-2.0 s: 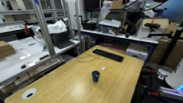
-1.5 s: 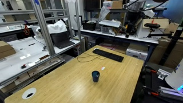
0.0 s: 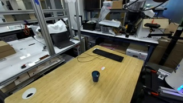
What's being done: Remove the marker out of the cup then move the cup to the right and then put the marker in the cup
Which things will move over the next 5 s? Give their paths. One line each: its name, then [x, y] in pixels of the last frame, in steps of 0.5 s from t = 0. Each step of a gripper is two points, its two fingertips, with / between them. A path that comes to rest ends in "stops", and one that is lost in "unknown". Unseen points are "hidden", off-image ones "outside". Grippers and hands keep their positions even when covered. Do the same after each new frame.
gripper: [128, 33]/[127, 37] [128, 33]/[127, 37] [128, 33]/[127, 37] [126, 34]/[124, 39] [115, 45]/[108, 50] [111, 52]/[102, 55] [109, 56]/[102, 60] [107, 56]/[101, 61] [108, 57]/[101, 62] [105, 59]/[99, 63] [102, 64]/[94, 68]

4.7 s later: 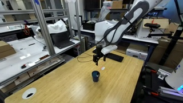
black and white marker: [97, 77] [97, 77] [97, 77] [97, 77] [95, 76] [94, 76] [93, 73] [93, 66] [97, 64] [99, 68] [101, 72]
gripper: [104, 61]/[97, 65] [100, 66]/[93, 70] [101, 70]/[93, 74] [100, 73]/[93, 77] [99, 75]/[95, 77] [98, 77]/[96, 77] [96, 75]/[94, 75] [95, 65]/[93, 66] [101, 63]/[99, 64] [100, 68]/[99, 69] [104, 72]/[103, 73]

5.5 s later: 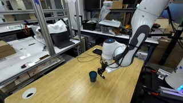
dark blue cup: [93, 77] [93, 77] [93, 77] [93, 77] [93, 77] [93, 77] [93, 76] [92, 75] [92, 72] [100, 69] [112, 69]
gripper: [107, 73]/[101, 76] [110, 63]/[102, 66] [108, 62]/[99, 65] [104, 65]/[96, 69] [101, 69]/[93, 73] [100, 70]/[92, 74] [98, 72]/[93, 74] [96, 74]/[95, 74] [94, 71]/[94, 71] [103, 67]/[103, 68] [115, 68]/[114, 68]

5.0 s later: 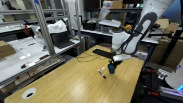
gripper: [115, 68]/[114, 68] [117, 66]/[117, 66] [117, 67]/[116, 67] [116, 69]/[115, 69] [117, 69]/[112, 69] [119, 65]/[110, 65] [117, 61]/[108, 62] [108, 60]/[101, 64] [103, 66]/[97, 70] [102, 69]/[96, 72] [103, 71]/[97, 74]

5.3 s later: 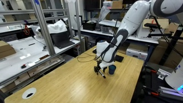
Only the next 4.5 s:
black and white marker: [102, 74] [101, 74] [100, 72] [100, 66] [106, 63] [111, 64] [113, 65] [114, 65] [115, 65] [115, 66]
gripper: [103, 72]/[98, 74] [102, 73]/[100, 74] [100, 72]/[99, 73] [100, 64]/[98, 64] [106, 61]/[104, 61] [111, 60]/[110, 61] [115, 62]/[114, 63] [114, 61]/[112, 61] [115, 60]/[113, 60] [116, 60]/[114, 60]

